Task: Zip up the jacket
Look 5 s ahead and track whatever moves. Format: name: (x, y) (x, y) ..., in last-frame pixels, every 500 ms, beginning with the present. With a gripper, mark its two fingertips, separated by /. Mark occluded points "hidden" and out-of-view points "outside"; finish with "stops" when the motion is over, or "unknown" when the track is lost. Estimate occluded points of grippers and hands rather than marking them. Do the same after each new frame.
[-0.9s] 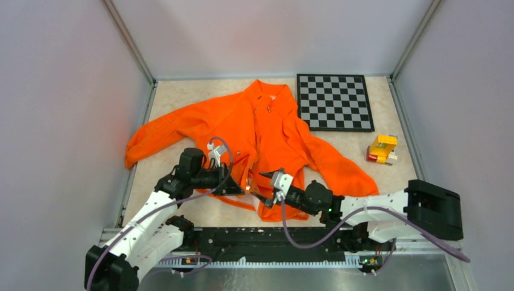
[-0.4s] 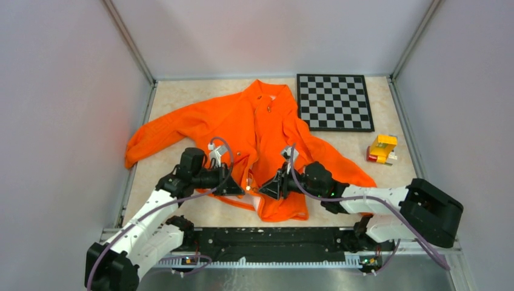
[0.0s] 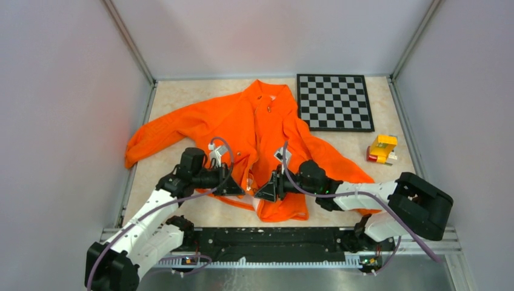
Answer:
robot's left gripper: (245, 192)/(245, 192) (245, 192)/(245, 192) (245, 193)/(245, 193) (244, 193)/(244, 193) (237, 198)/(237, 198) (225, 202)/(225, 202) (222, 203)/(222, 203) (220, 195)/(220, 195) (211, 195)/(230, 192) (221, 136)/(239, 140) (192, 63)/(215, 76)
robot's right gripper: (255, 193)/(258, 190) (253, 191)/(256, 188) (254, 189)/(254, 189) (254, 183)/(254, 183) (255, 164)/(255, 164) (260, 132)/(260, 132) (270, 92)/(270, 92) (274, 74)/(274, 74) (273, 85)/(290, 75) (315, 86)/(342, 81) (422, 93)/(459, 90)

